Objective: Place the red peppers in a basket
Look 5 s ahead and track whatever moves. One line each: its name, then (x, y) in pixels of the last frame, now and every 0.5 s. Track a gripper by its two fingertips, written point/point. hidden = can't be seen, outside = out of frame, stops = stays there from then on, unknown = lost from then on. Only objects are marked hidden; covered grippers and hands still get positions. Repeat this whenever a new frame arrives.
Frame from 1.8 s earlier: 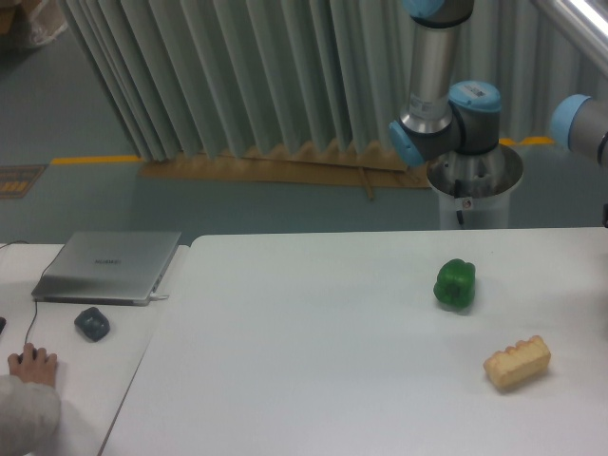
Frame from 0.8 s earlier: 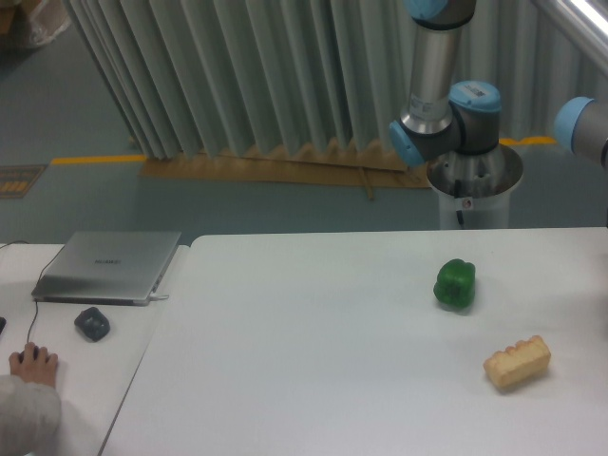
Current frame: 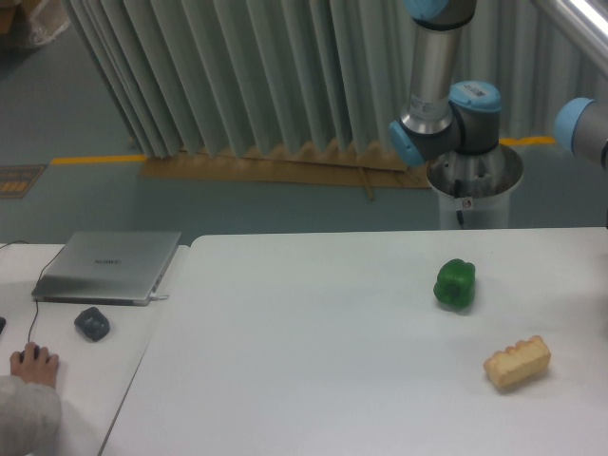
gripper: outside outside outside outside outside outside outside outside outside/(600, 293) stops

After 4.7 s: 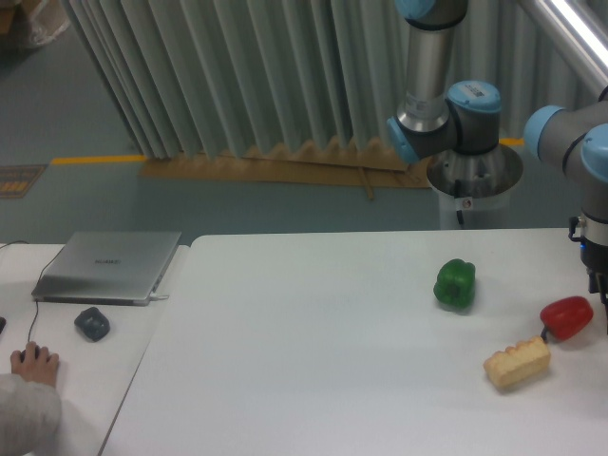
red bell pepper: (566, 317) (564, 325) (563, 325) (563, 325) (563, 325) (563, 325) (565, 326) (580, 311) hidden hidden hidden
gripper: outside/(600, 292) outside/(591, 293) (594, 334)/(572, 294) outside/(570, 291) (591, 330)/(546, 301) (592, 334)/(549, 303) (583, 332)/(559, 314) (593, 325)/(574, 312) outside outside outside

